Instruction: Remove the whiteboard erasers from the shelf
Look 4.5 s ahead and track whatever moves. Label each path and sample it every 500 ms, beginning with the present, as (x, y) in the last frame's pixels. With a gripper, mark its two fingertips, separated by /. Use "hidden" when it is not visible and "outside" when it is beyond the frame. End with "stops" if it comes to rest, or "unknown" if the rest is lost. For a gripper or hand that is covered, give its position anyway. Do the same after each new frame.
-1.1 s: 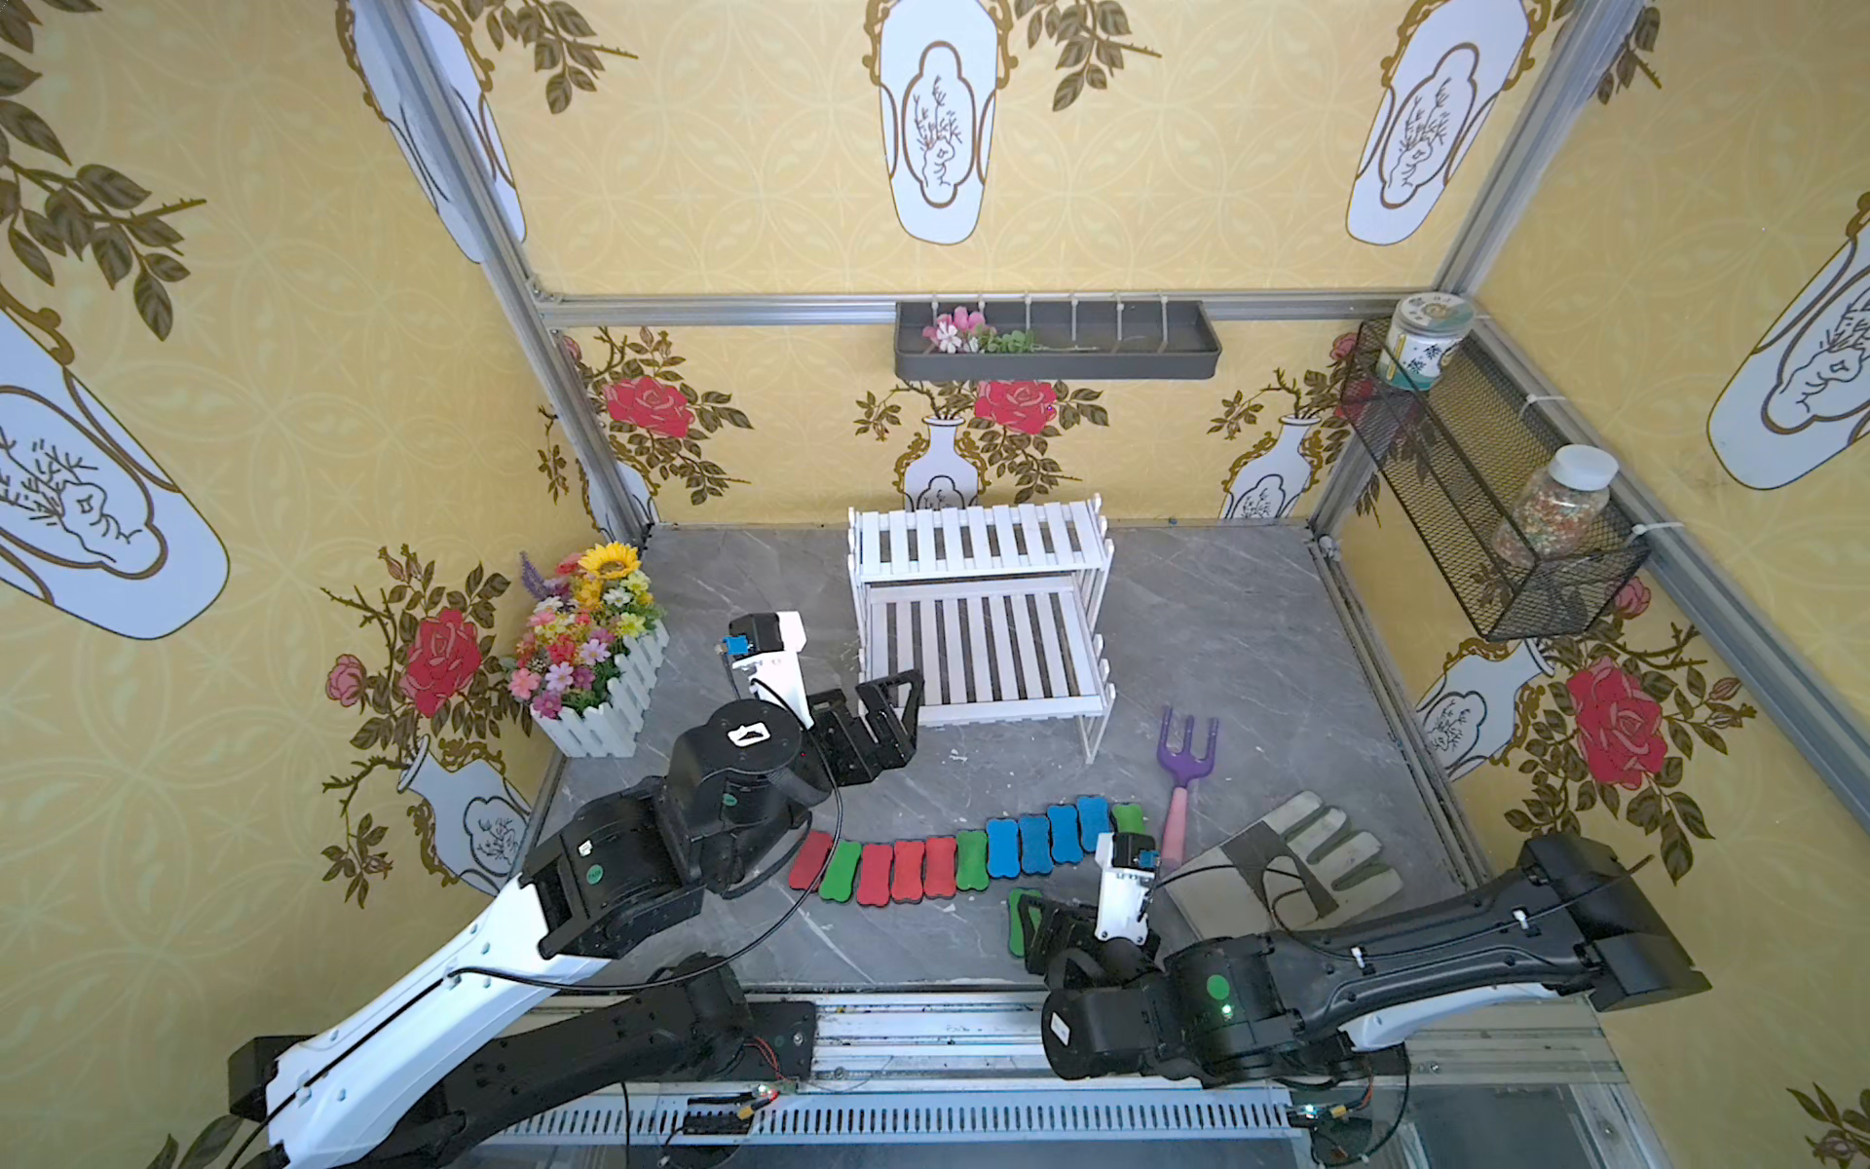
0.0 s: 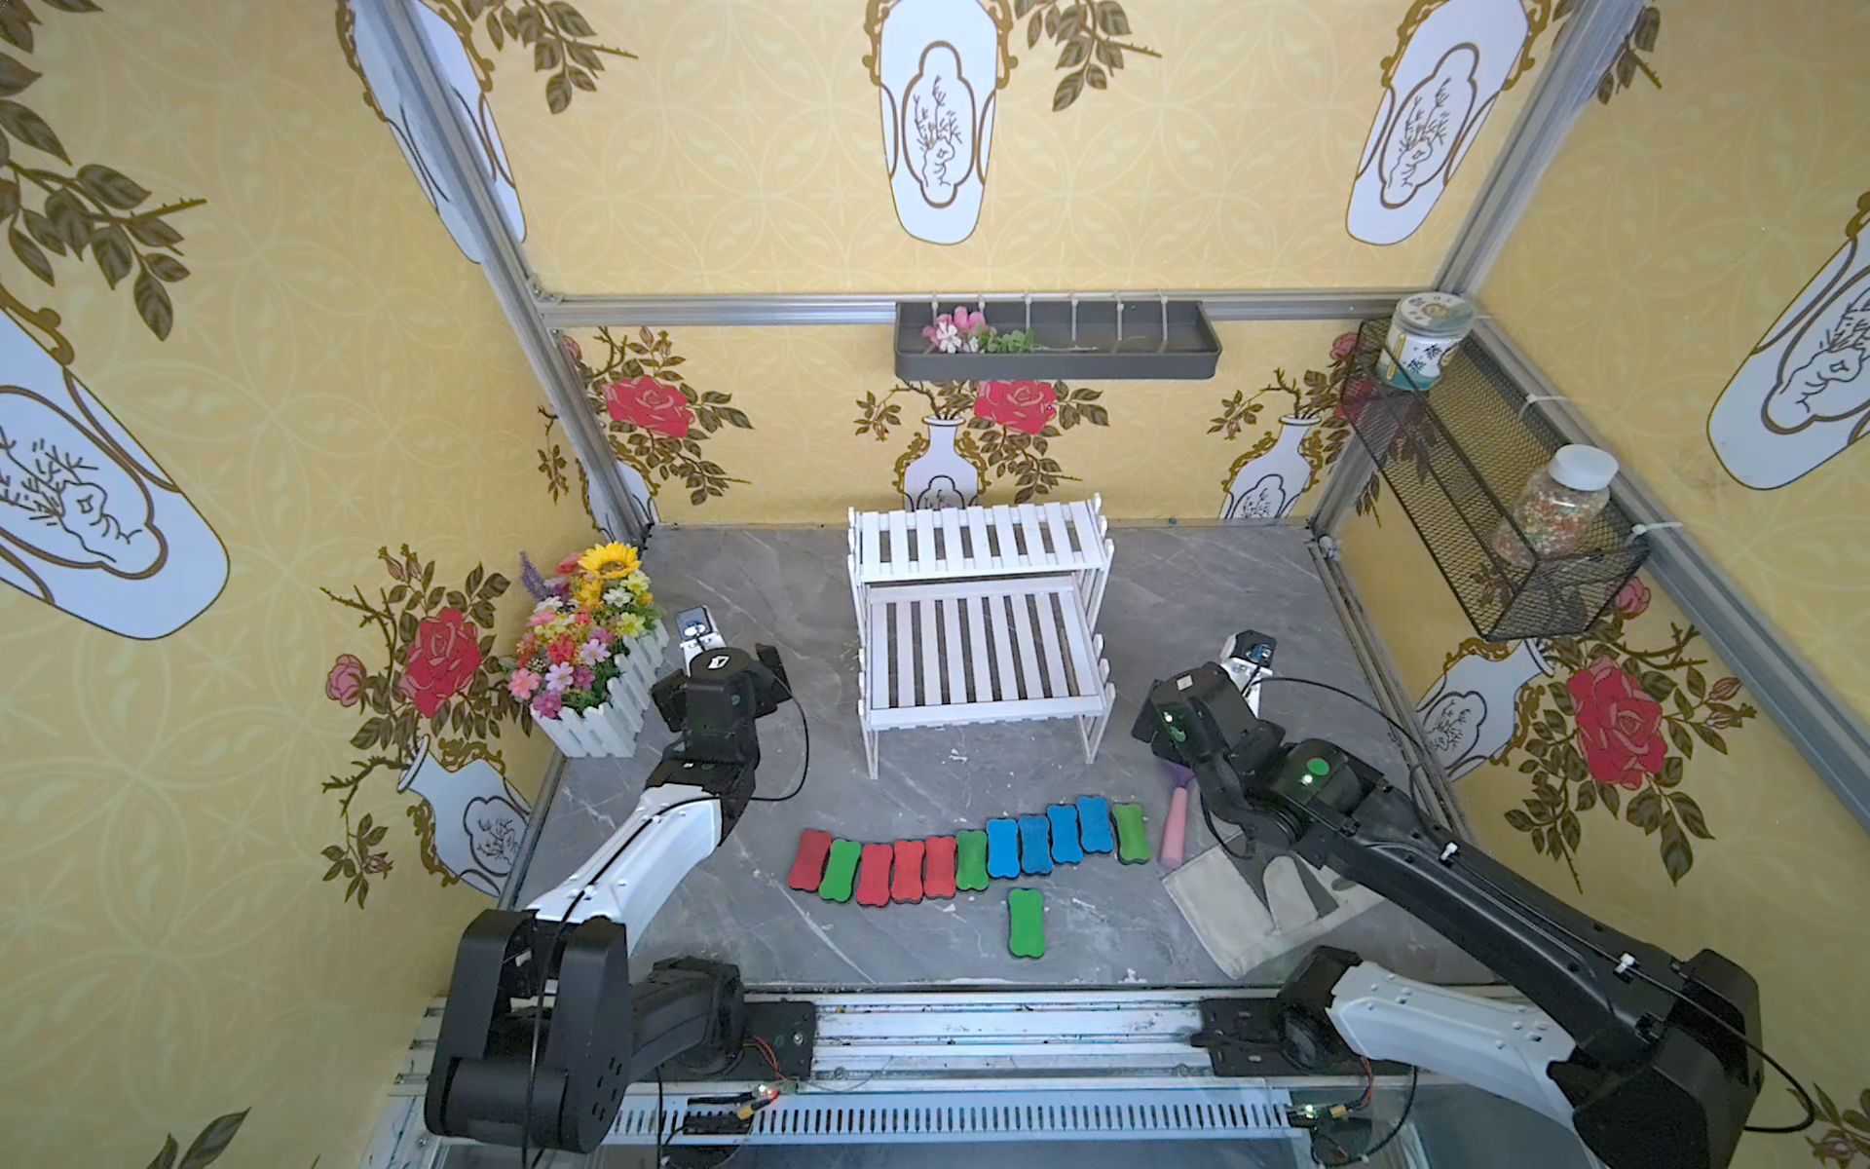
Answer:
robot's left gripper: (683, 671)/(759, 647) (704, 701)/(774, 686) (676, 719)/(750, 694) stops
robot's right gripper: (1154, 693)/(1232, 721) (1178, 680)/(1259, 709) (1201, 678)/(1283, 707) (1255, 683)/(1339, 708) (1251, 711)/(1327, 732) (1211, 726)/(1284, 734) (1217, 709)/(1289, 720) stops

